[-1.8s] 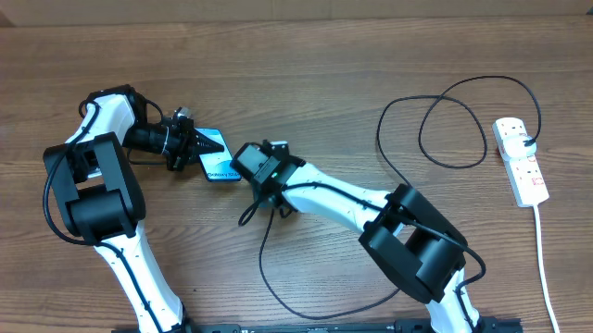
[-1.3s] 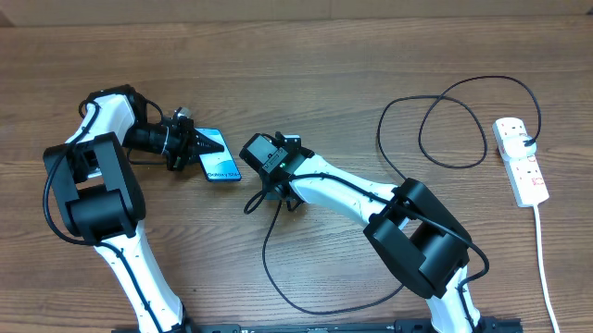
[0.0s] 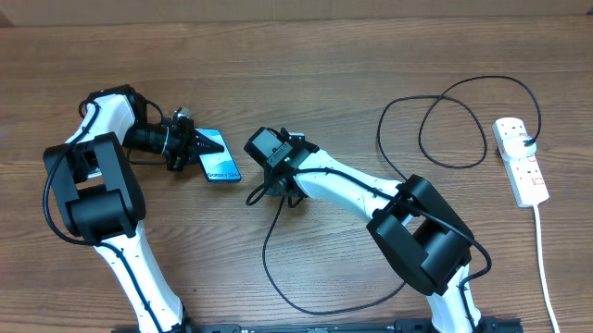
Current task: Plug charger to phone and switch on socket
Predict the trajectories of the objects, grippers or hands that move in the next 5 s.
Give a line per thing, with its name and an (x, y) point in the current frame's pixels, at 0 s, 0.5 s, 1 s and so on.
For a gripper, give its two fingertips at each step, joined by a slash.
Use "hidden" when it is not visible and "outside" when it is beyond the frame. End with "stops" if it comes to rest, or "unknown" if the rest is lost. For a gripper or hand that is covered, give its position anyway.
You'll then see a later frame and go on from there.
Galaxy smartphone: (217, 154) (217, 154) (217, 154) (217, 154) (217, 153) (218, 145) (219, 137) (222, 132) (229, 133) (236, 133) (236, 129)
black charger cable plug: (284, 191) (283, 191) (284, 193) (285, 195) (284, 196) (271, 195) (258, 195) (250, 192) (249, 187) (249, 182) (252, 182)
robot's left gripper: (221, 151)/(221, 151) (221, 151)/(221, 151) (221, 151)/(221, 151) (221, 151)/(221, 151) (221, 151)/(221, 151) (221, 151)/(221, 151) (226, 141)/(226, 141) (226, 120)/(226, 120) (227, 119)/(227, 118) (248, 123)/(248, 122) (248, 122)/(248, 122)
robot's right gripper: (283, 183)/(291, 184) (285, 186)/(285, 186) (280, 191)/(288, 191) (283, 195)/(291, 195) (284, 195)/(292, 196) (286, 196)/(290, 196) (275, 202)/(275, 202) (246, 204)/(246, 204) (248, 183)/(248, 183) (252, 191)/(252, 191) (251, 189)/(251, 189)

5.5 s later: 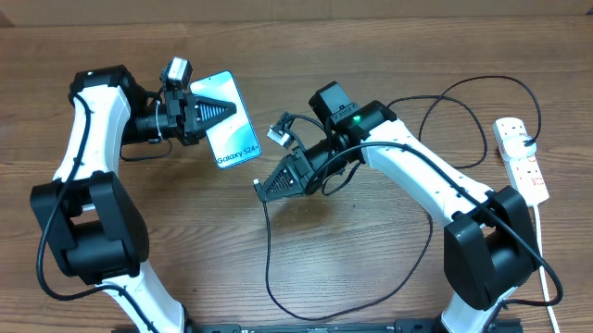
black charger cable plug: (259, 189) (256, 184) (252, 178) (249, 174) (248, 172) stops
robot's right gripper: (262, 197)/(262, 197) (258, 193)/(258, 193) (254, 187)/(254, 187) (253, 184)/(253, 184) (252, 184)/(252, 184) (251, 182)/(251, 182) stops

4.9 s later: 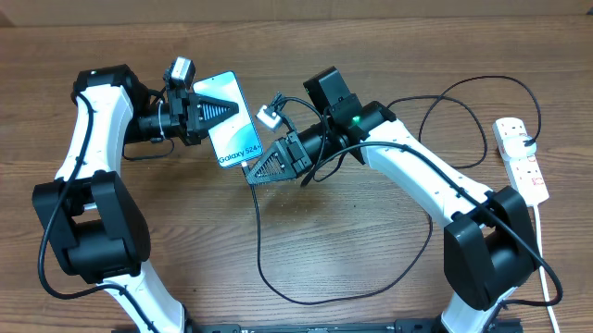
Galaxy smartphone: (228, 119) (226, 118) (223, 115) (219, 112) (227, 117) (233, 122) (233, 122) (233, 122) (231, 118) (226, 115) (228, 120)
black charger cable plug: (246, 170) (244, 169) (241, 166) (237, 162) (240, 169) (242, 173) (242, 173) (243, 172) (241, 169) (237, 165) (237, 171)
robot's left gripper: (237, 107)/(237, 107) (236, 107)/(236, 107) (232, 104)/(232, 104) (230, 102)/(230, 102) (245, 116)/(245, 116) (244, 115)/(244, 115) (244, 115)/(244, 115) (244, 114)/(244, 114) (242, 110)/(242, 110) (239, 107)/(239, 107) (236, 108)/(236, 108)
robot's right gripper: (250, 180)/(250, 180) (247, 176)/(247, 176) (242, 171)/(242, 171) (237, 166)/(237, 166) (235, 138)/(248, 144) (259, 165)/(273, 171) (252, 182)/(256, 181) (246, 174)/(248, 174) (242, 174)/(242, 174) (239, 169)/(239, 169) (231, 159)/(235, 160)

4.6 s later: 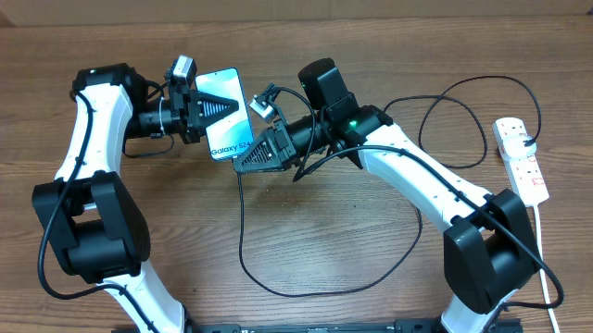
Galaxy smartphone: (225, 114) (229, 121) (233, 129) (241, 124) (242, 122) (243, 120) (244, 121) (269, 134) (297, 147) (299, 157) (293, 163)
black charger cable plug: (236, 165) (237, 172) (238, 179) (246, 174) (247, 172) (248, 171) (248, 172) (270, 181) (296, 191) (297, 198) (290, 203)
robot's left gripper: (237, 107)/(237, 106) (241, 115)/(241, 115) (245, 122)/(245, 122) (251, 116)/(251, 116) (253, 113)/(253, 113) (254, 113)/(254, 113) (254, 118)/(254, 105) (233, 139)/(254, 125) (205, 155)/(238, 139) (207, 157)/(242, 144) (222, 159)/(259, 150)
robot's right gripper: (237, 167)/(237, 167) (228, 150)/(240, 154) (231, 145)/(244, 147) (246, 135)/(250, 137) (251, 136)/(252, 136) (252, 139)/(255, 141) (253, 141)/(253, 141) (273, 154)/(273, 154) (305, 165)/(305, 165) (307, 175)/(308, 175) (293, 181)/(294, 181)

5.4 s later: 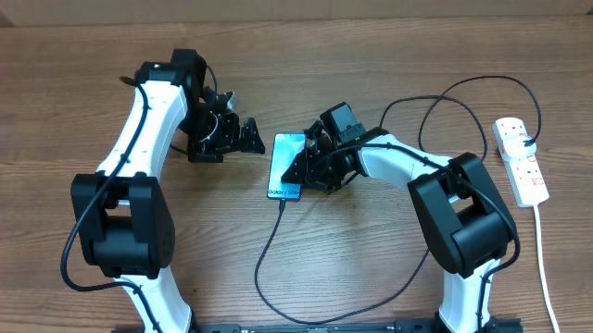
robot's right gripper: (286, 181)/(298, 184) (284, 179)/(300, 185) (298, 172)/(321, 182) (351, 136)/(392, 143) (463, 120)/(510, 143) (539, 140)/(578, 175) (553, 160)/(584, 196) (548, 156)/(576, 191) (548, 152)/(577, 188) (542, 159)/(569, 194) (538, 159)/(564, 193)

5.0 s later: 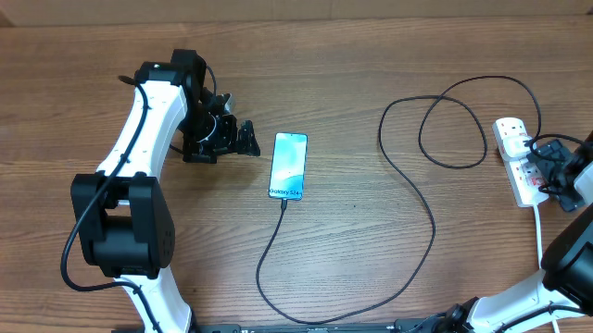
robot's right gripper: (538, 159)/(564, 193) (535, 160)/(561, 195) (534, 161)/(559, 196) (533, 161)/(558, 196) (530, 161)/(555, 195) (528, 163)/(554, 198) (538, 159)/(569, 194) (526, 149)/(555, 184) stops

